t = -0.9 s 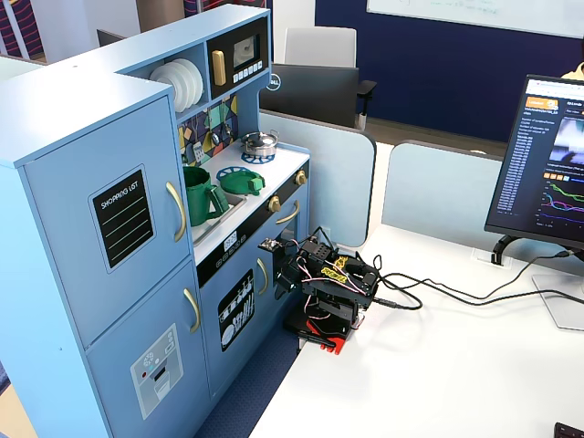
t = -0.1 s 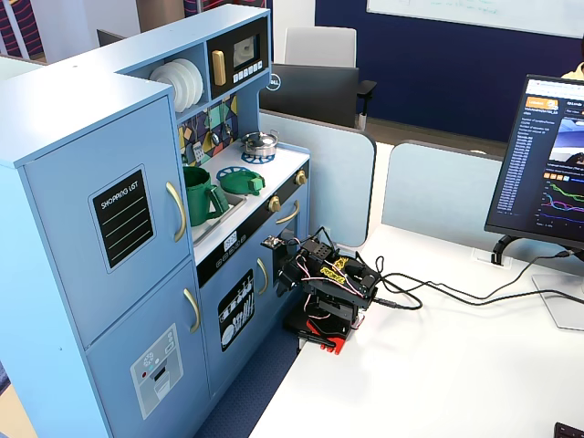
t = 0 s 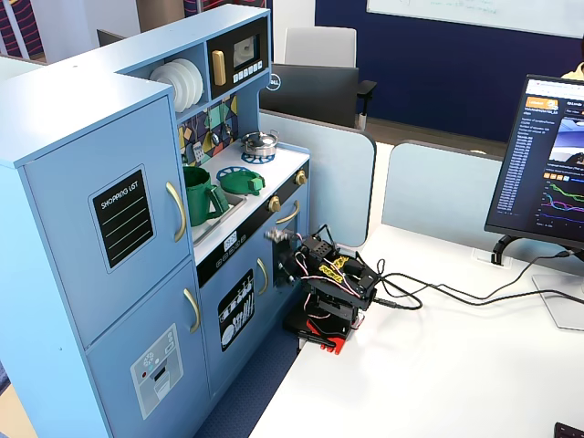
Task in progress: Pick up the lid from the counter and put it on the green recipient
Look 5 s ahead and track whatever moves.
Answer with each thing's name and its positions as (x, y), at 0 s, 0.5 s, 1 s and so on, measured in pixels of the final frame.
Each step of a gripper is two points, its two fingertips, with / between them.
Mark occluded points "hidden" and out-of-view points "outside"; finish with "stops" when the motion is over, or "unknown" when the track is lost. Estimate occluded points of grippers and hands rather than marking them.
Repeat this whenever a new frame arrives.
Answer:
green lid: (242, 183) (242, 183) (242, 182) (240, 179) (239, 176) (225, 157) (205, 152) (193, 163) (194, 171) stops
black robot gripper: (275, 287)/(277, 285) (251, 205)/(257, 202) (247, 193)/(261, 188) (246, 186)/(256, 182) (245, 180)/(252, 175) (233, 160)/(239, 155) (213, 154)/(219, 149) (201, 164)/(207, 158) (201, 173)/(208, 166) (202, 185)/(217, 171) (231, 206)/(246, 192)

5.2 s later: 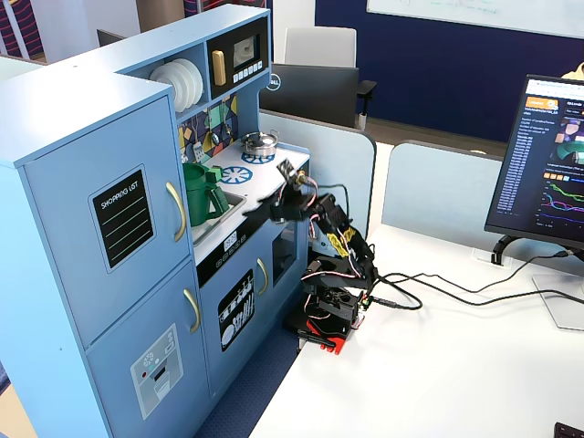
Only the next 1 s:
black robot gripper: (243, 214)/(257, 201) (266, 288)/(269, 285) (276, 297)/(278, 294)

